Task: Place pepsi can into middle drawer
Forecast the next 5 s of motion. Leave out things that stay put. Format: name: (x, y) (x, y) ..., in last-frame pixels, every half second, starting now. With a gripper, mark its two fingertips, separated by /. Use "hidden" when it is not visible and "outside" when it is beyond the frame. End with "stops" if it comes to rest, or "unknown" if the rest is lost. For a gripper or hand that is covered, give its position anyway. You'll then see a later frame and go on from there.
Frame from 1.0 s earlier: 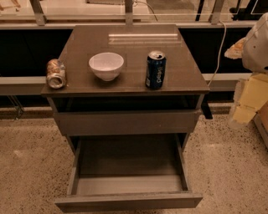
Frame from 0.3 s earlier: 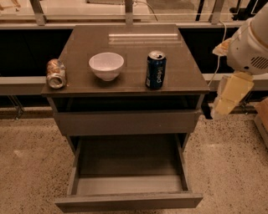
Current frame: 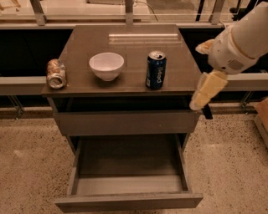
blue Pepsi can: (155, 70) (155, 70) (155, 70) (155, 70) (155, 69) (155, 67) (160, 76) (165, 86) (162, 89) (146, 119) (131, 144)
robot gripper with yellow fingers: (193, 107)/(197, 49) (170, 91)/(182, 41) (155, 79)/(175, 39) (149, 75)/(167, 45) (149, 69)/(160, 51) (148, 67)/(160, 51) (153, 78)/(161, 56) (159, 90)/(163, 63) (157, 92)/(160, 66) (144, 123)/(147, 98) (126, 150)/(131, 127)

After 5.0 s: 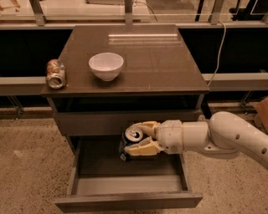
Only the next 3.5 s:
blue Pepsi can: (131, 144) (122, 149) (115, 158) (113, 169) (119, 177) stops
robot gripper with yellow fingers: (126, 150)/(131, 127) (118, 155)/(122, 134) (112, 164)/(115, 145) (110, 173)/(112, 155) (114, 181)/(116, 163) (114, 181)/(117, 163) (114, 185)/(119, 158) (116, 192)/(121, 152)

